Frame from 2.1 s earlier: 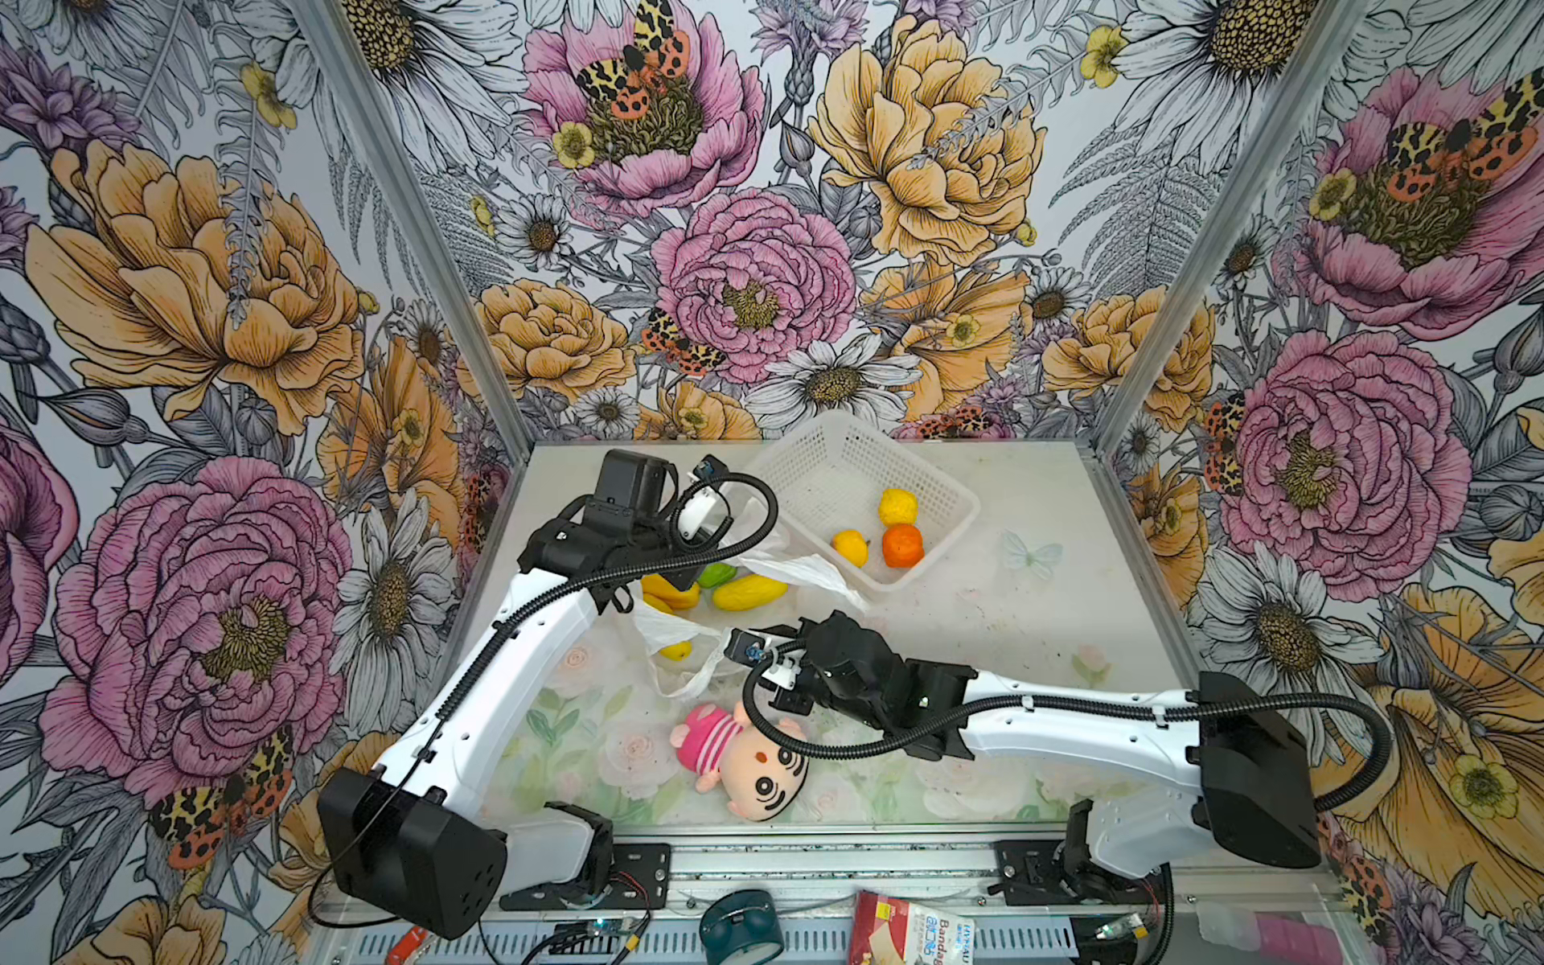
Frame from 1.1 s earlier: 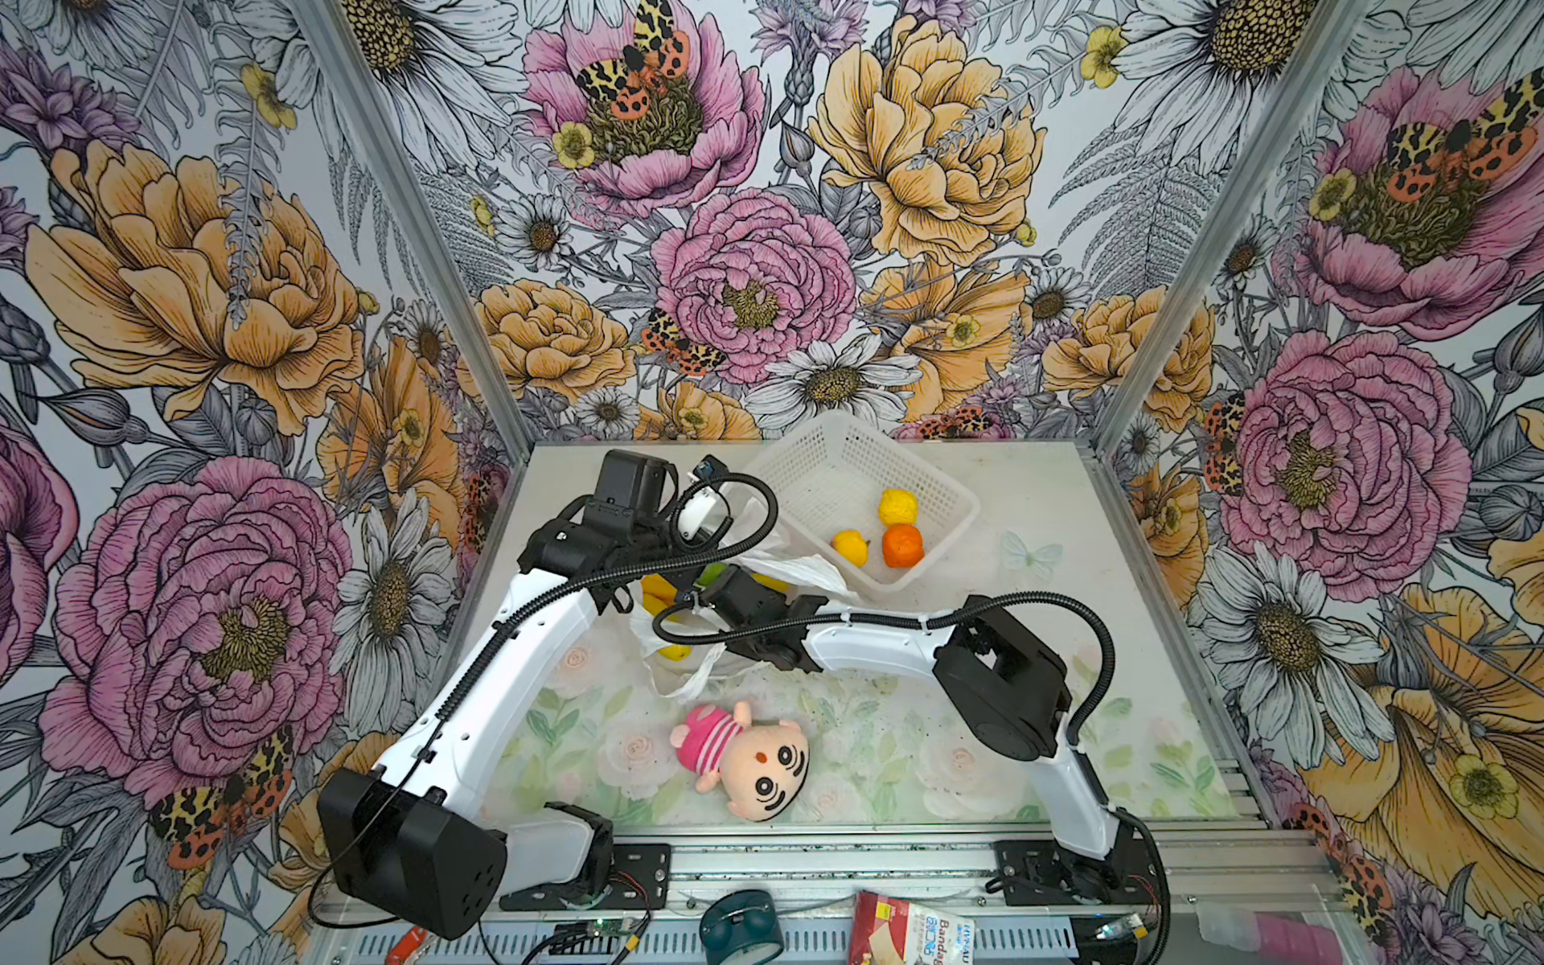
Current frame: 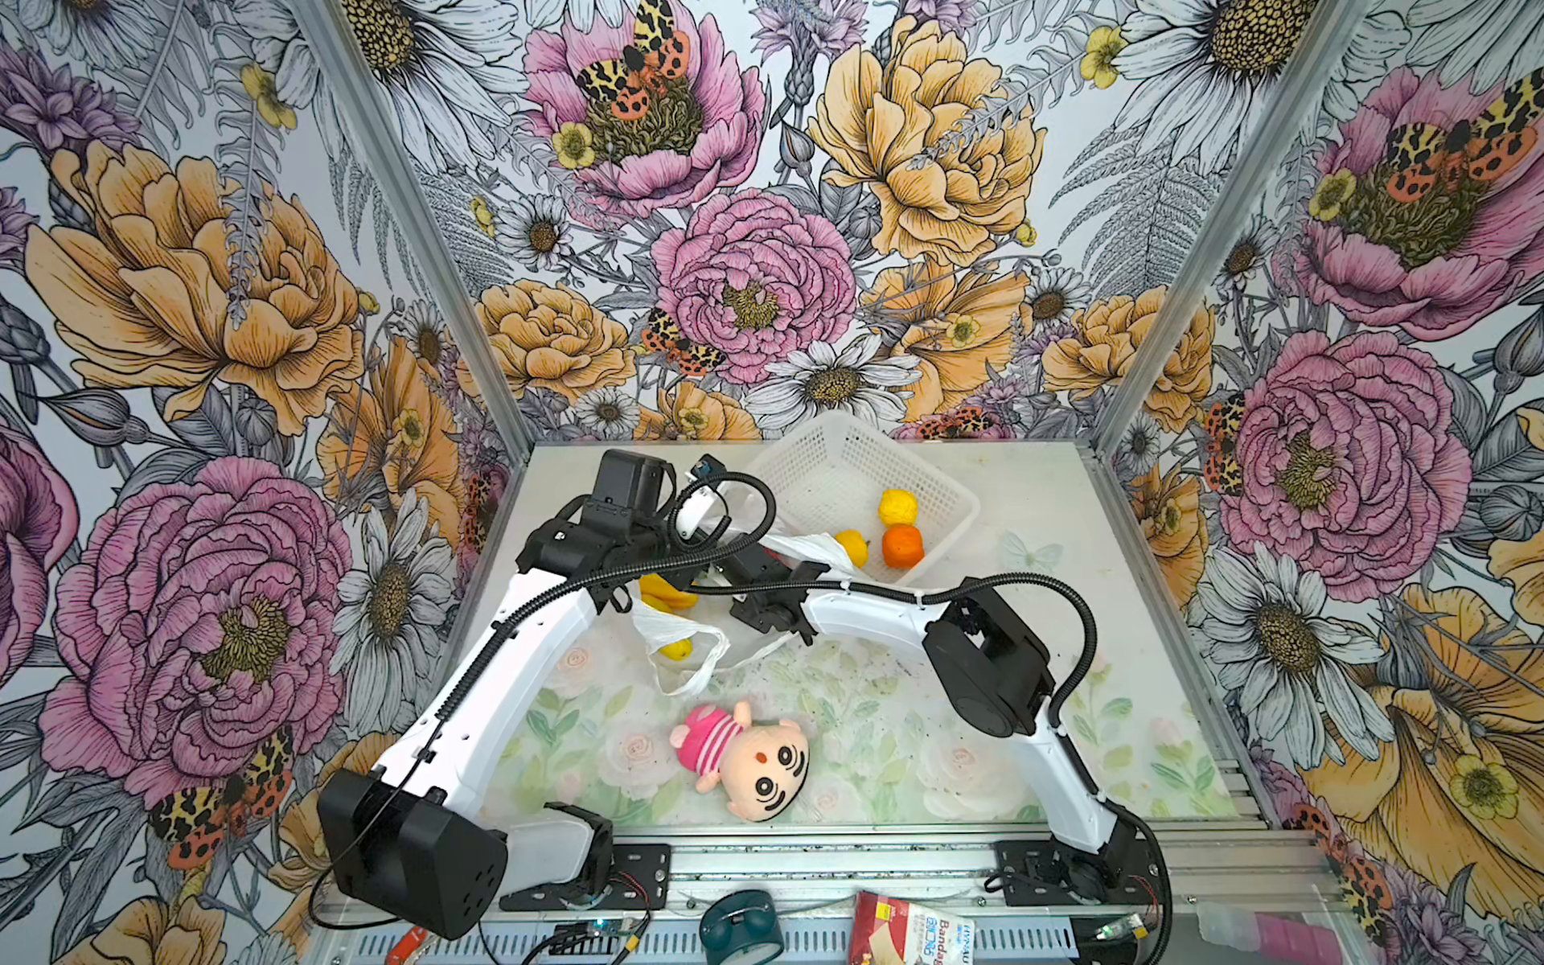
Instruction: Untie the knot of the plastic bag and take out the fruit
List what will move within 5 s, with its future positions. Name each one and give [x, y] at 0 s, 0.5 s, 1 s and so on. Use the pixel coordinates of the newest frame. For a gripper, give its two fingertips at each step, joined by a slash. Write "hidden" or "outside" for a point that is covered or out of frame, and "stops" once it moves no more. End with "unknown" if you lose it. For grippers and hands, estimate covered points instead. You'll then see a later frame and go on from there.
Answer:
long yellow fruit: hidden [727, 584] [787, 566] [934, 485] [922, 473] [903, 481] [889, 491] [868, 503] [860, 522] stops
robot's right gripper: [751, 592]/[758, 579] [749, 610]/[757, 596] [788, 599]/[798, 582] [946, 496]/[962, 494] [918, 482]/[930, 485] [896, 498]/[907, 502] [885, 499]/[896, 502] [864, 510]/[875, 512] [868, 513]/[899, 517] [877, 508]/[912, 500] [745, 653]/[763, 613]

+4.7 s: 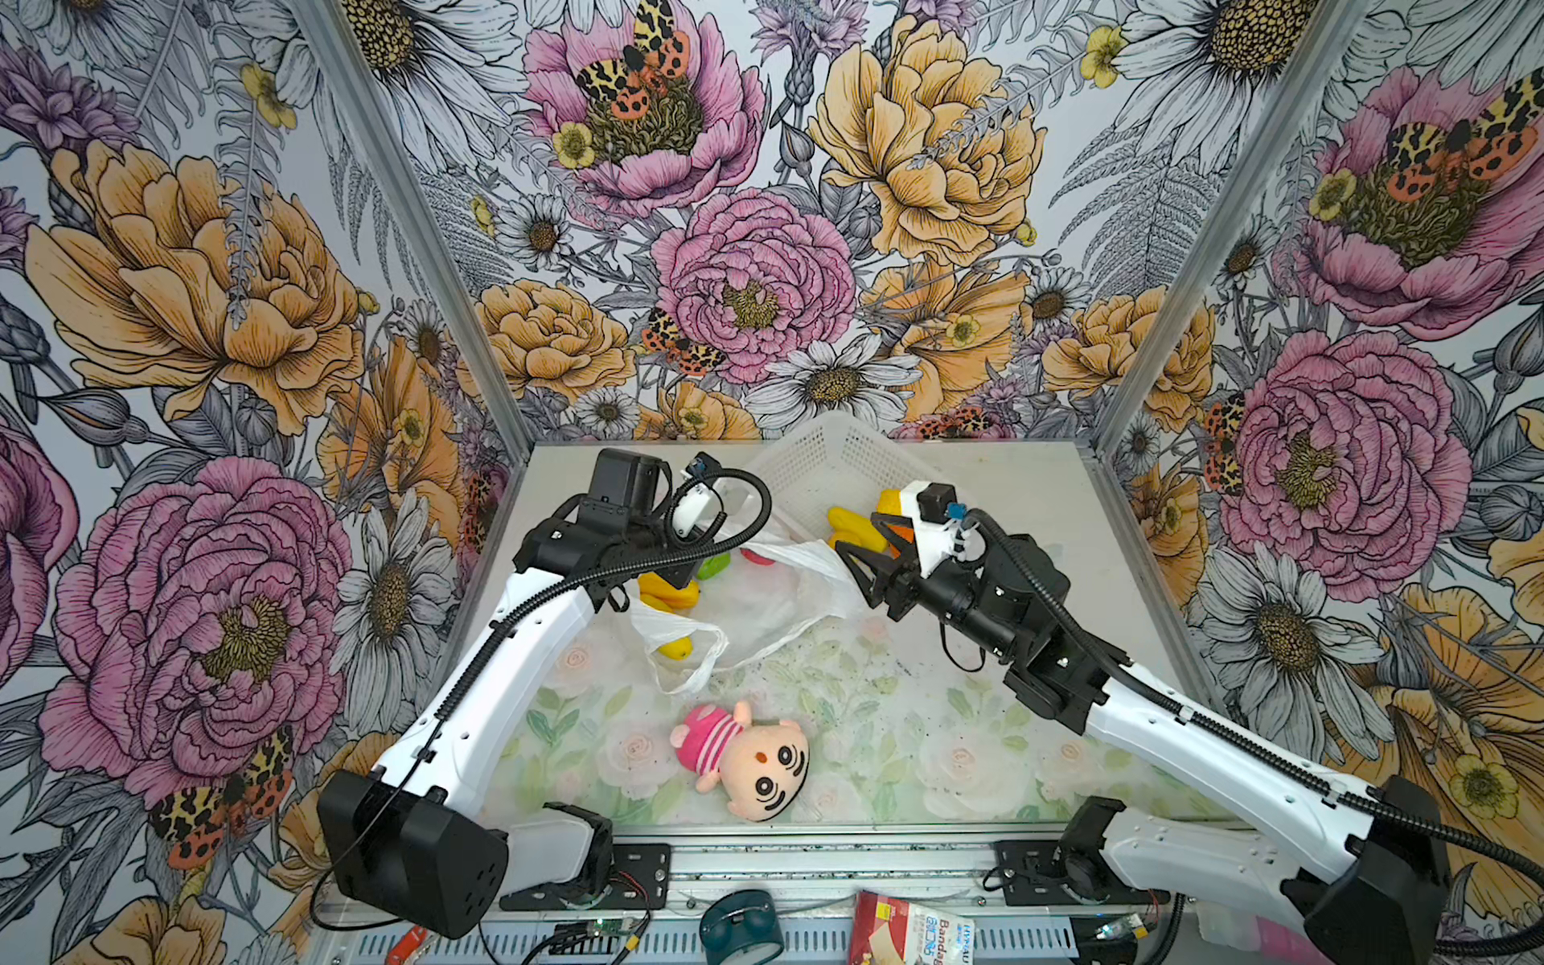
oval yellow fruit: [673, 642] [673, 642] [673, 642] [673, 642] hidden hidden [656, 642] [644, 657] [639, 664] [635, 670] hidden
robot's right gripper: [838, 543]/[871, 518] [735, 648]/[746, 622] [733, 602]/[743, 586] [681, 641]/[703, 598] [642, 669]/[663, 620] [662, 628]/[689, 595] [652, 607]/[688, 572] [639, 633]/[669, 599] [651, 620]/[660, 610] [679, 625]/[689, 614] [700, 622]/[709, 609]

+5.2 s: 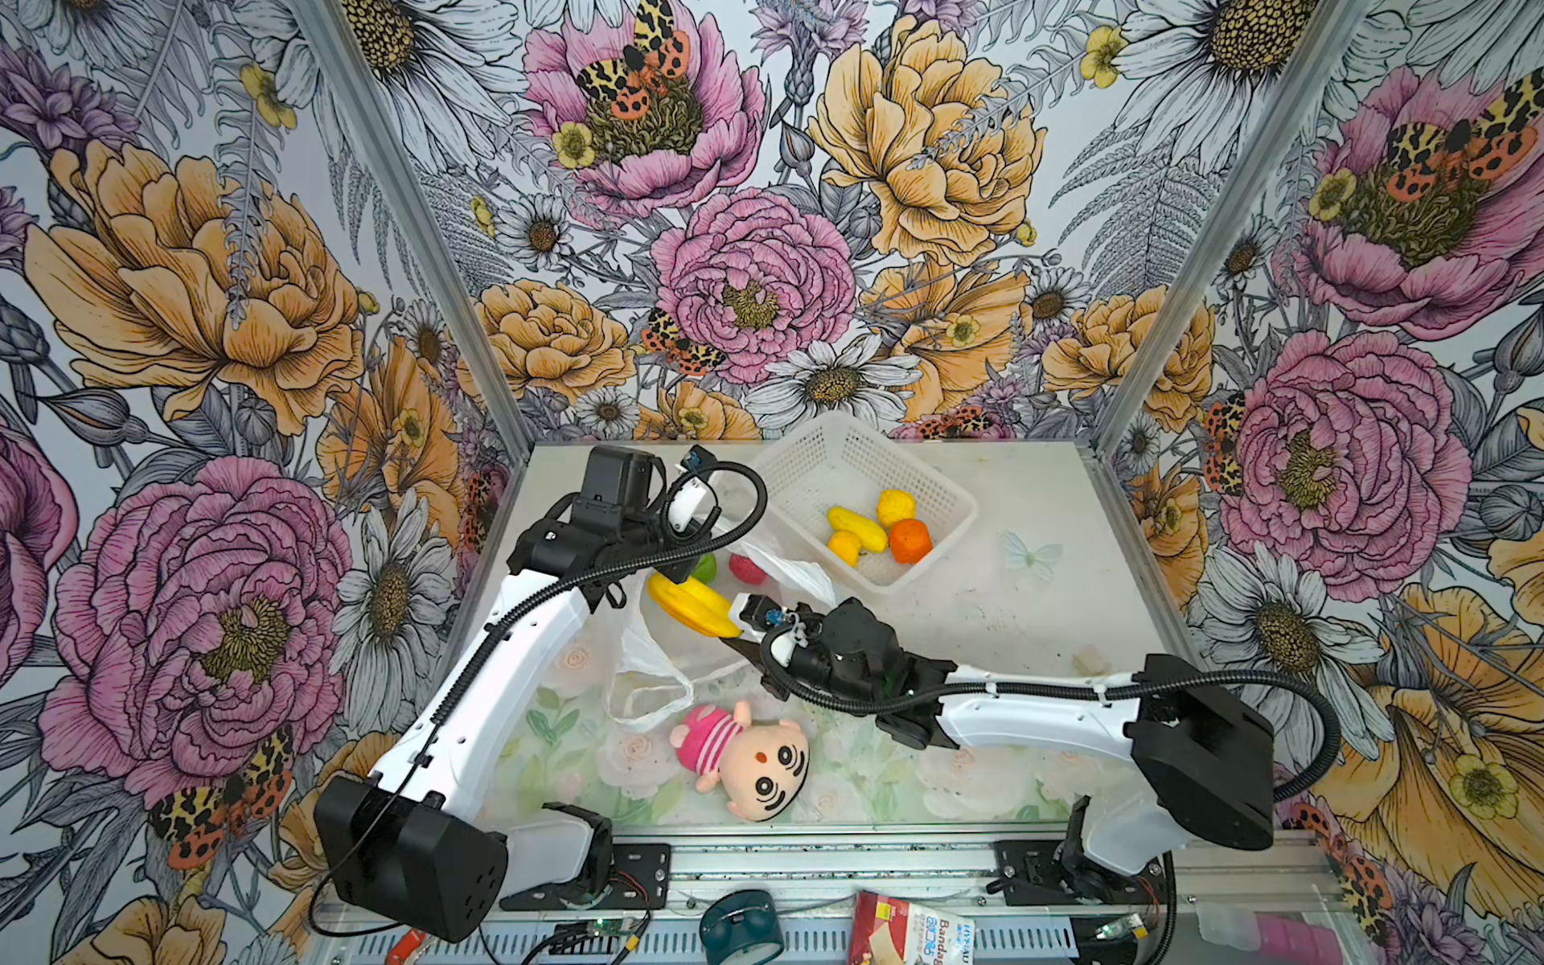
orange-yellow mango: [692, 606] [815, 524] [871, 454] [857, 478] stops
robot's right gripper: [724, 632]/[733, 617] [832, 562]/[845, 549] [874, 490]/[888, 486] [855, 508]/[867, 507] [844, 519]/[875, 517] [851, 512]/[886, 505] [808, 574]/[837, 545] [713, 655]/[728, 618] [703, 615]/[717, 586] [698, 613]/[719, 580] [681, 600]/[727, 575]

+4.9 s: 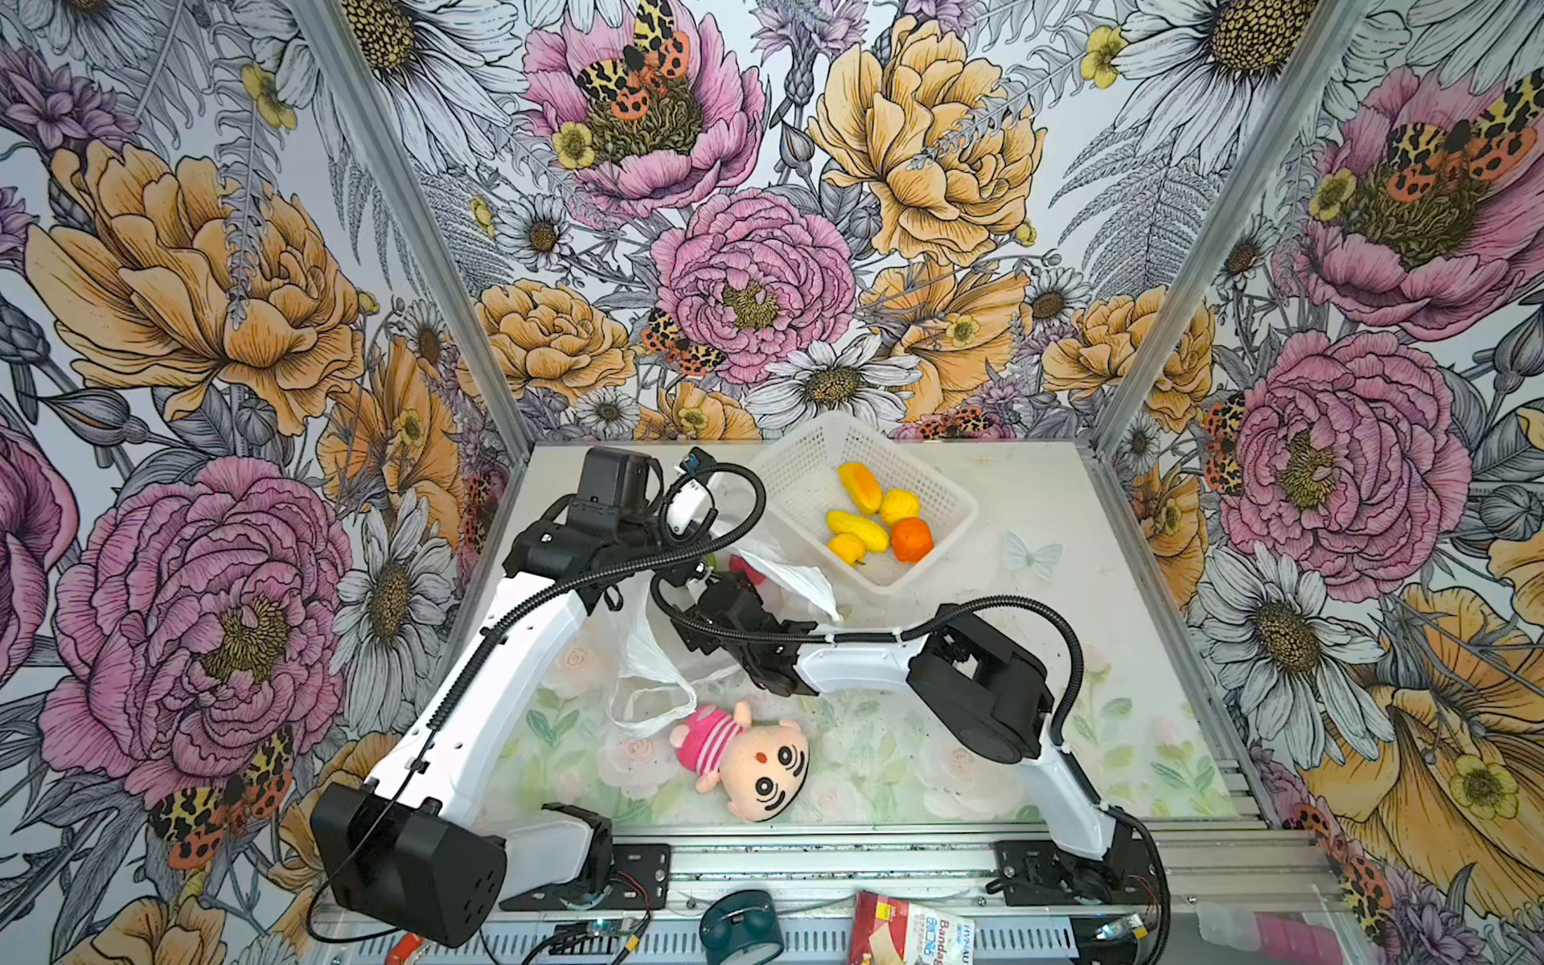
green fruit: [695, 565] hidden hidden [725, 602] [765, 603] [840, 529] [876, 481] hidden hidden hidden [825, 509]
robot's right gripper: [679, 603]/[721, 574] [682, 573]/[731, 559] [693, 578]/[723, 568] [696, 601]/[724, 582] [770, 611]/[800, 578] [898, 507]/[935, 501] [860, 475]/[891, 473] [824, 508]/[851, 503] [820, 519]/[855, 512] [838, 521]/[881, 512] [849, 539]/[882, 517]

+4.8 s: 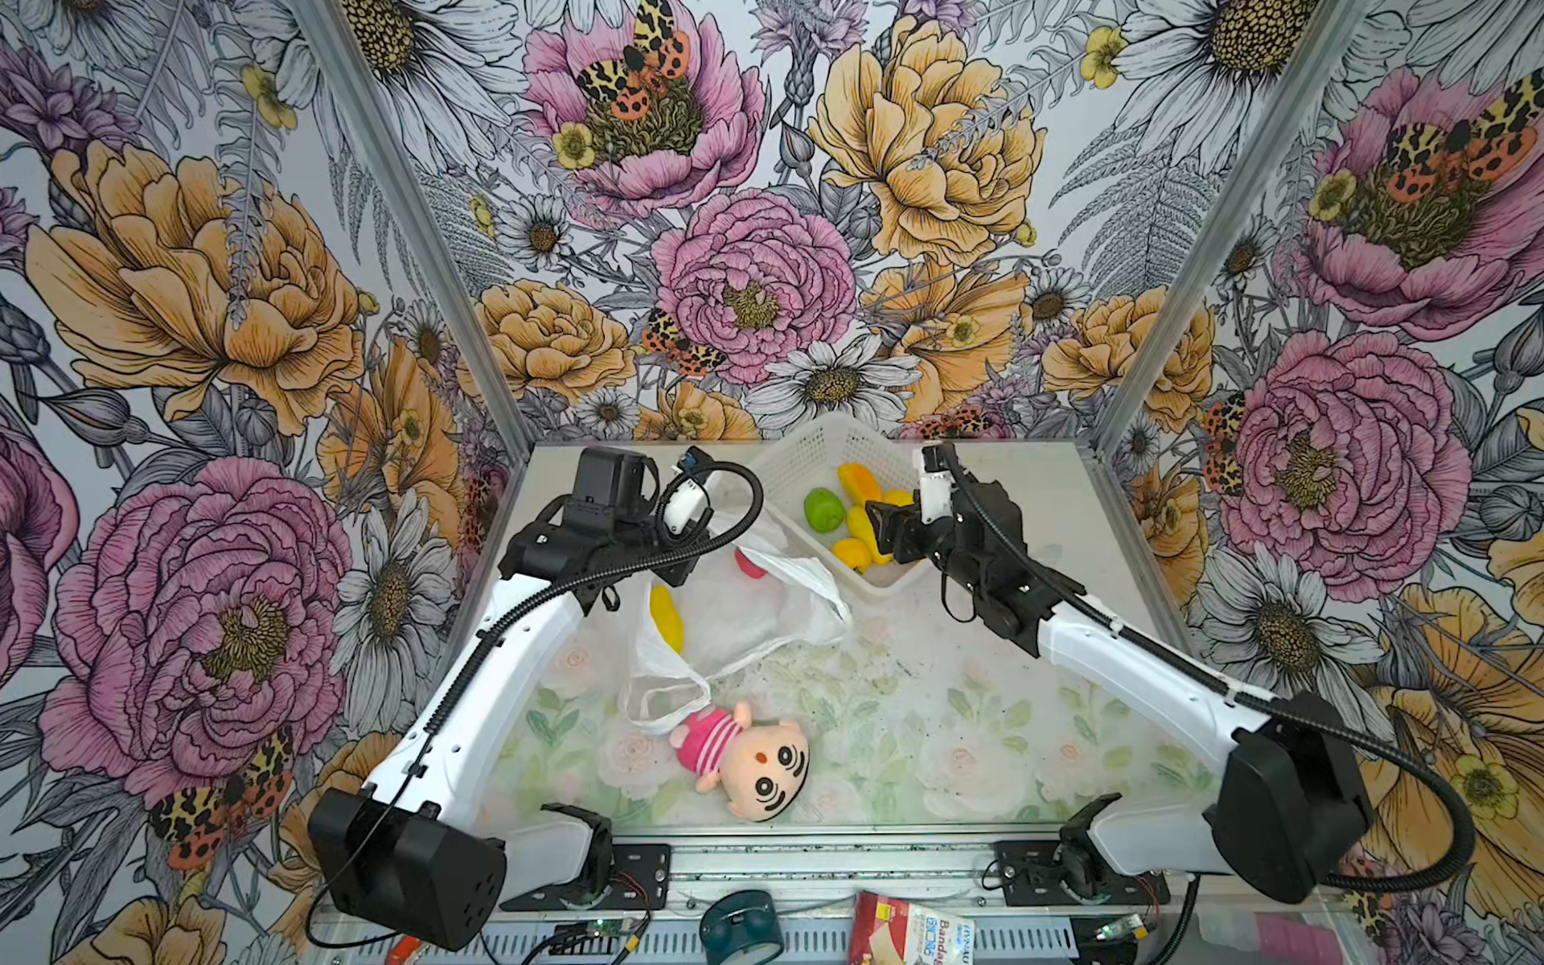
pinkish red fruit: [753, 560] [753, 560] [753, 560] [753, 560] [751, 560] hidden hidden hidden hidden [787, 600] [930, 528]
robot's right gripper: [866, 506]/[910, 496] [786, 627]/[808, 586] [719, 642]/[726, 624] [718, 602]/[725, 585] [725, 594]/[738, 560] [740, 576]/[760, 538] [751, 563]/[767, 535] [749, 574]/[765, 548] [726, 631]/[741, 596] [768, 628]/[793, 587] [916, 532]/[954, 522]

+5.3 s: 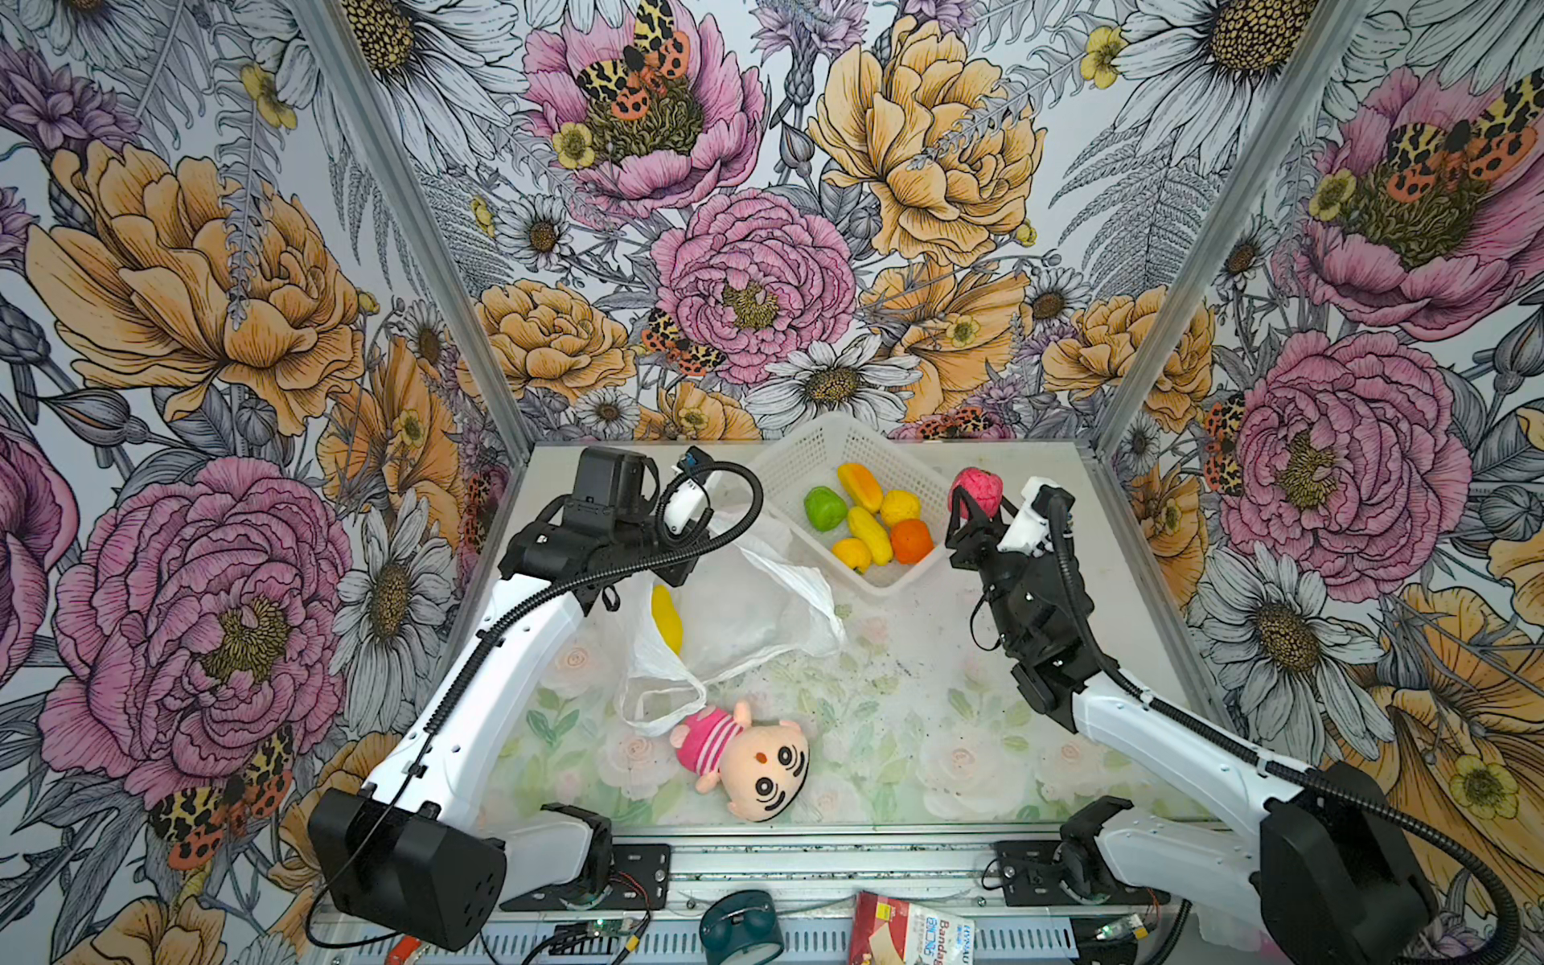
pinkish red fruit: [977, 492] [885, 475] [861, 499] [854, 495] [849, 493] [839, 498] stops
robot's right gripper: [958, 490]/[991, 497] [871, 472]/[901, 476] [848, 501]/[877, 504] [841, 496]/[874, 499] [844, 512]/[883, 514] [869, 515]/[900, 515] [836, 530]/[867, 514] [744, 651]/[765, 613] [717, 643]/[730, 613] [685, 639]/[700, 605] [638, 651]/[665, 605]

